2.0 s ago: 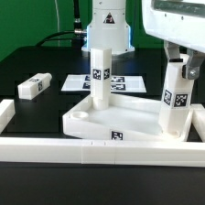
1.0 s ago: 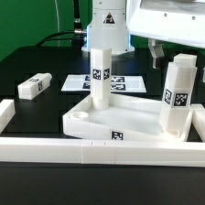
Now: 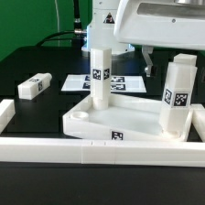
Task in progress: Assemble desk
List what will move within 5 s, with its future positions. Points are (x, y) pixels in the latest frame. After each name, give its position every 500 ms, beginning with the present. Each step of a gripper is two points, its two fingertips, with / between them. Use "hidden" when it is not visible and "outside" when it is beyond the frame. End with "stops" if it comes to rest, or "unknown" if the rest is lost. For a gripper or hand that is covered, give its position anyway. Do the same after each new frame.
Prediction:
white desk leg: (177, 99) (176, 99) (174, 99) (172, 99) (170, 100) (168, 100) stops
gripper: (156, 75)/(200, 79) (156, 76)/(198, 78) (167, 77)/(186, 78) (161, 77)/(181, 79) (161, 77)/(177, 81) (162, 77)/(172, 82) (167, 77)/(167, 83) (170, 76)/(167, 85) (165, 75)/(176, 87) (157, 75)/(182, 85) (151, 76)/(190, 85)

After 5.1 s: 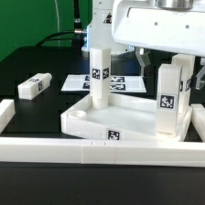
white desk leg: (168, 101) (168, 101) (167, 101) (167, 101) (168, 101) (172, 102) (174, 103) stops
gripper: (151, 77)/(192, 85) (149, 79)/(193, 84) (158, 80)/(181, 82) (160, 80)/(179, 83) (161, 79)/(178, 83) (167, 80)/(178, 85) (173, 80)/(176, 86) (174, 79)/(176, 88) (172, 75)/(195, 87) (165, 76)/(200, 86) (159, 78)/(202, 85)

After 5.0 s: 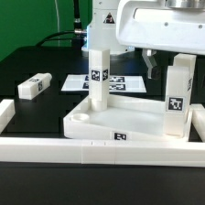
white desk leg: (176, 103) (176, 103) (174, 102) (173, 102) (174, 102) (177, 103) (179, 104) (183, 104) stops
gripper: (159, 78)/(202, 85) (154, 79)/(199, 83) (165, 81)/(186, 82) (165, 80)/(185, 83) (166, 80)/(185, 83) (169, 80)/(181, 86) (175, 80)/(179, 86) (177, 80)/(179, 87) (172, 77)/(191, 89) (166, 77)/(199, 89) (169, 79)/outside

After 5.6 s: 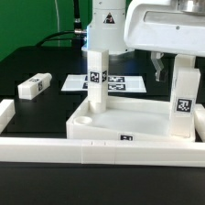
gripper: (166, 80)/outside (168, 82)/(203, 85) (176, 82)/(196, 84) (177, 82)/(196, 85) (178, 82)/(192, 87) (185, 82)/(190, 88) (186, 80)/(194, 90) (178, 79)/(202, 91) (174, 80)/outside (170, 82)/outside (169, 84)/outside

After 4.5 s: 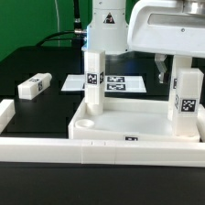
gripper: (170, 82)/outside (169, 84)/outside (179, 84)/(199, 86) (179, 83)/(199, 86) (180, 84)/(196, 88) (184, 83)/(195, 89) (184, 81)/(198, 90) (175, 81)/outside (169, 83)/outside (171, 84)/outside (171, 87)/outside

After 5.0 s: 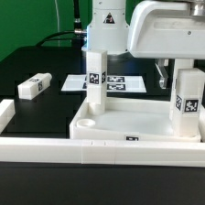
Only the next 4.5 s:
white square tabletop: (135, 124) (132, 122) (132, 121) (130, 117) (128, 116) (128, 119) stops
white desk leg: (188, 104) (184, 104) (184, 104) (174, 103) (169, 102) (176, 102) stops
white desk leg: (97, 79) (98, 77) (99, 76) (104, 71) (104, 71) (96, 76) stops
white desk leg: (181, 86) (182, 86) (182, 86) (184, 86) (183, 85) (177, 83) stops
gripper: (171, 87)/outside (177, 87)/(196, 87) (176, 87)/(196, 88) (169, 85)/(189, 89) (156, 84)/(173, 89) (132, 56)/(168, 63) (122, 53)/(159, 59) (74, 49)/(108, 52) (44, 50)/(75, 54) (20, 57)/(48, 60)

